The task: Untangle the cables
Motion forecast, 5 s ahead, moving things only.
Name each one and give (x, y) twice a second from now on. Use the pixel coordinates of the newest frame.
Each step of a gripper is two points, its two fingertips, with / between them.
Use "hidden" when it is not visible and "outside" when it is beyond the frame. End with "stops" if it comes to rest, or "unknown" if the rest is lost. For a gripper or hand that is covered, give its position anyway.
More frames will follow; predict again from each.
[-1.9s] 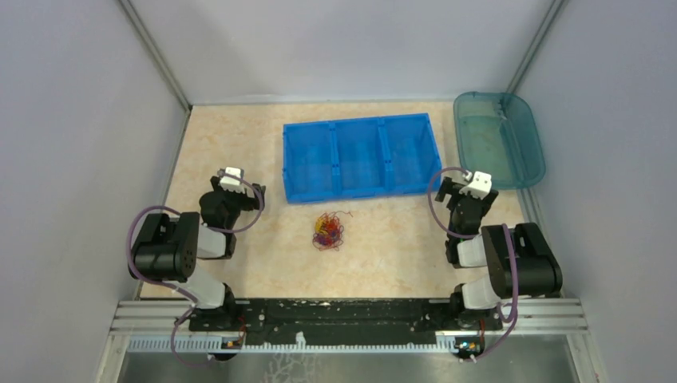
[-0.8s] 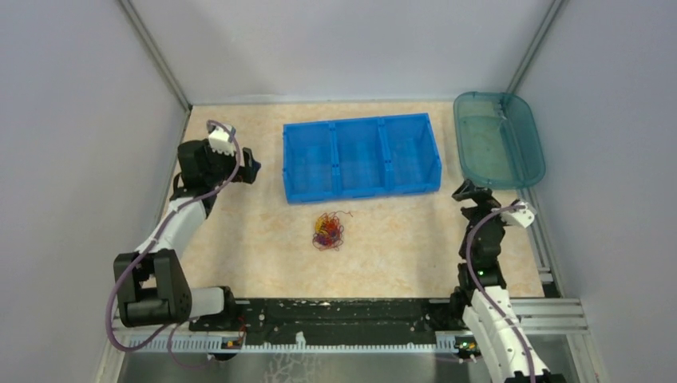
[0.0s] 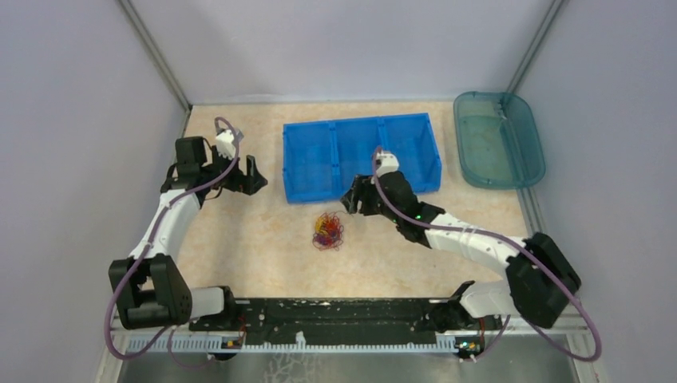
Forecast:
yellow cable: (326, 225) (326, 225) (321, 224) (313, 227) (305, 230) (301, 229) (301, 232) (301, 234) (302, 235) (302, 236) (306, 227)
yellow cable: (325, 226) (325, 226) (320, 225) (313, 228) (305, 231) (301, 230) (301, 233) (301, 235) (301, 236) (301, 237) (306, 229)
red cable: (330, 231) (329, 232) (327, 228) (321, 229) (312, 231) (308, 228) (308, 229) (308, 232) (308, 233) (310, 233) (321, 235)
purple cable: (327, 235) (327, 235) (326, 231) (322, 233) (316, 235) stops
robot's left gripper: (243, 174)/(266, 181) (247, 176)/(268, 186) (250, 177)/(270, 188) (271, 194)/(284, 213) (294, 215)/(299, 230) (296, 220)/(298, 232) (289, 227)/(289, 245) (290, 229)/(291, 233) (291, 226)/(291, 232) (291, 230)/(291, 230) (285, 217)/(285, 217)
robot's right gripper: (342, 199)/(359, 197) (324, 213)/(334, 211) (325, 214)/(326, 214) (312, 209)/(313, 209) (303, 216)/(303, 216) (298, 215)/(299, 215) (300, 213)/(301, 213) (301, 216)/(301, 216) (300, 219)/(300, 219) (303, 216)/(303, 216) (348, 235)/(348, 235)

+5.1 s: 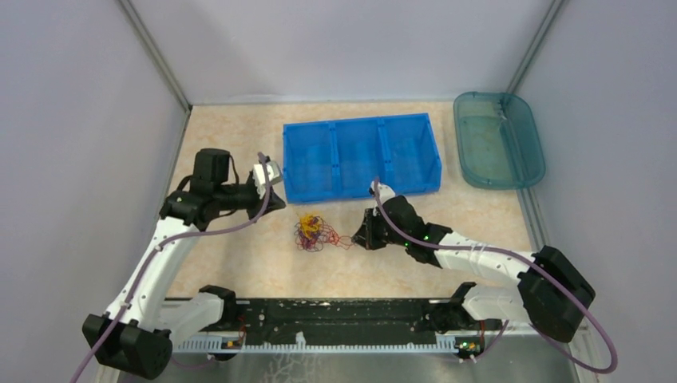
yellow cable: (308, 223) (316, 200) (313, 217) (311, 227) (303, 224) (303, 204) (305, 208) (310, 203) (306, 183) (288, 154) (293, 164)
yellow cable: (309, 225) (319, 204) (315, 236) (314, 237) (306, 238) (302, 218) (304, 227) (314, 236) (314, 234) (316, 229) (325, 240)
red cable: (325, 236) (333, 225) (329, 240) (327, 242) (314, 244) (303, 226) (308, 242) (328, 251) (327, 255) (322, 254) (327, 260)
purple cable: (311, 237) (320, 220) (315, 241) (313, 243) (304, 246) (300, 227) (310, 238) (320, 242) (322, 243) (322, 244) (327, 253)
robot's left gripper: (285, 205)/(285, 205) (278, 173)/(278, 173) (281, 187)/(281, 187) (285, 190)/(285, 190) (285, 180)/(285, 180) (280, 168)/(280, 168) (275, 161)/(275, 161) (272, 146)/(272, 146) (264, 119)/(264, 119) (234, 65)/(234, 65) (235, 92)/(235, 92)
robot's right gripper: (352, 239)/(353, 239) (360, 237)/(360, 237) (353, 231)/(376, 225) (316, 212)/(333, 196) (290, 214)/(303, 198) (290, 201)/(305, 188) (301, 211)/(314, 201) (304, 221)/(317, 211) (305, 224)/(319, 214) (310, 217)/(324, 208) (318, 221)/(331, 213)

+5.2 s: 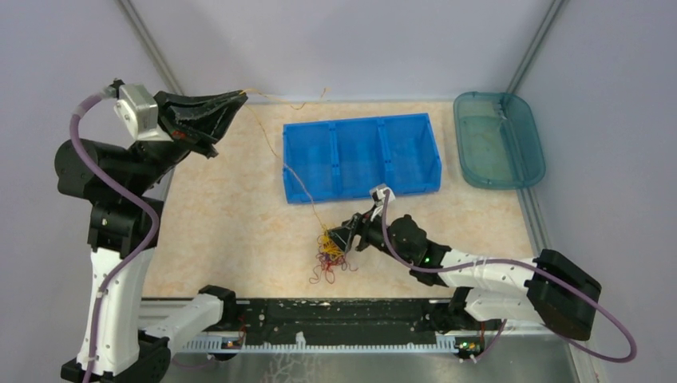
yellow cable: (299, 176) (290, 148) (239, 140) (252, 140) (269, 146) (252, 153) (261, 158) (270, 164) (271, 162) (270, 159) (267, 154)
yellow cable: (330, 248) (329, 226) (249, 211) (268, 206) (279, 212) (239, 225) (257, 238) (275, 251) (283, 248) (288, 241) (290, 234)
robot's left gripper: (243, 92)/(243, 92) (235, 56)/(235, 56) (184, 37)/(184, 37) (226, 60)/(226, 60) (238, 77)/(238, 77) (244, 80)/(244, 80) (241, 83)/(241, 83) (238, 75)/(238, 75) (224, 71)/(224, 71) (226, 64)/(226, 64) (222, 58)/(222, 58)
robot's right gripper: (326, 230)/(342, 222) (329, 219)/(346, 211) (346, 227)/(354, 224) (313, 206)/(324, 191) (285, 205)/(294, 190) (276, 209)/(287, 187) (278, 232)/(279, 217) (269, 239)/(271, 232) (263, 237)/(265, 232) (258, 236)/(266, 217) (254, 221)/(260, 206)

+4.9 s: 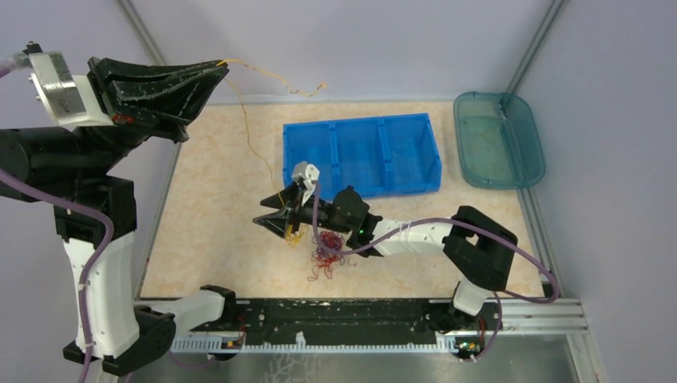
yellow cable: (269, 156) (240, 144) (208, 135) (200, 127) (200, 125) (234, 147) (249, 159) (206, 142) (206, 128) (218, 119) (210, 111)
yellow cable: (292, 234) (286, 224) (282, 210) (293, 211) (303, 210) (307, 203) (296, 198) (224, 210) (245, 210) (281, 211) (280, 222)
red cable: (328, 253) (328, 256) (328, 260) (335, 263) (342, 263) (352, 254) (360, 252) stops
purple cable: (328, 248) (329, 248) (330, 250) (336, 251) (344, 251) (356, 246) (366, 242) stops
robot's left gripper: (224, 61)/(224, 61) (194, 31)/(194, 31) outside outside outside outside outside outside (157, 10)/(157, 10) (159, 15)/(159, 15) (146, 12)/(146, 12)
robot's right gripper: (253, 219)/(259, 203) (275, 245)/(281, 234) (285, 246)/(286, 244) (292, 245)/(293, 244) (337, 252)/(338, 252) (348, 243)/(349, 243) (338, 234)/(351, 231) (303, 223)/(317, 206) (268, 220)/(275, 200) (265, 210)/(266, 208) (270, 217)/(271, 217)

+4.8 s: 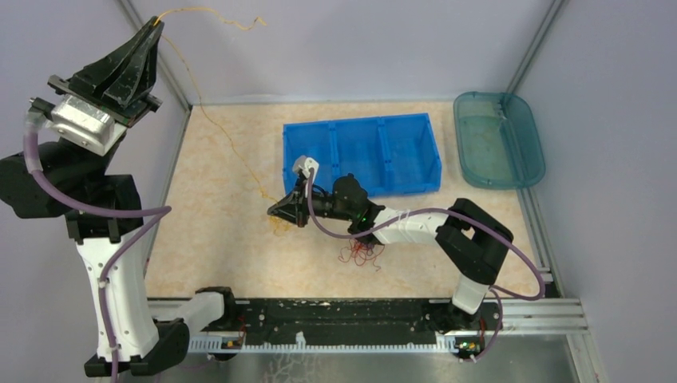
yellow cable: (217, 120) (197, 92) (186, 93) (222, 93) (265, 109) (295, 133) (302, 145) (309, 158) (305, 166) stops
yellow cable: (278, 219) (284, 229) (289, 231) (296, 231) (303, 231) stops
robot's left gripper: (156, 17)/(156, 17) outside outside (187, 23)/(187, 23) (253, 58)/(253, 58) (275, 65)/(275, 65) (290, 93)/(290, 93) (306, 142)/(306, 142) (293, 137)/(293, 137) (306, 133)/(306, 133) (322, 138)/(322, 138)
robot's right gripper: (267, 211)/(267, 211) (280, 233)/(280, 233) (283, 236)/(283, 235) (294, 240)/(294, 239) (302, 235)/(303, 234) (307, 235)/(308, 234) (312, 232)/(312, 232) stops

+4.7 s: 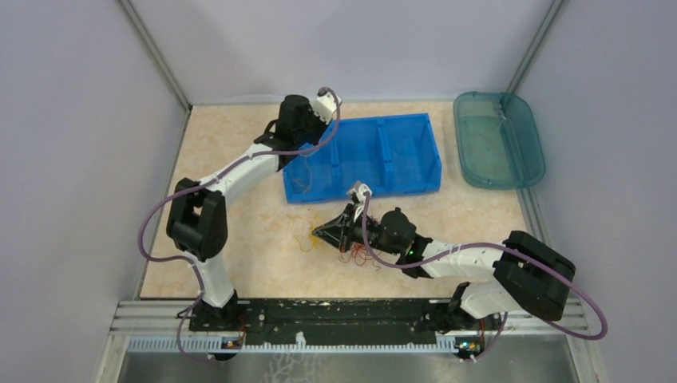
yellow cable: (307, 232) (308, 233) (309, 234) (306, 242) (304, 244) (305, 234) (305, 228) (303, 225) (302, 211) (295, 216) (288, 225)
robot's left gripper: (322, 126)/(322, 126) (310, 151)/(313, 153) (283, 112)/(304, 137) (292, 186)/(289, 220) (295, 216)/(291, 231) (295, 206)/(295, 206) (294, 198)/(294, 198) (293, 194)/(293, 194) (293, 190)/(293, 190) (294, 194)/(294, 194) (292, 183)/(292, 183)
robot's right gripper: (313, 230)/(313, 229) (314, 231)/(314, 231) (313, 231)/(314, 231) (300, 236)/(300, 235) (296, 237)/(296, 237) (308, 234)/(311, 223) (312, 216)/(314, 203) (298, 228)/(300, 212) (295, 197)/(305, 183) (286, 201)/(300, 181) (281, 213)/(290, 200)

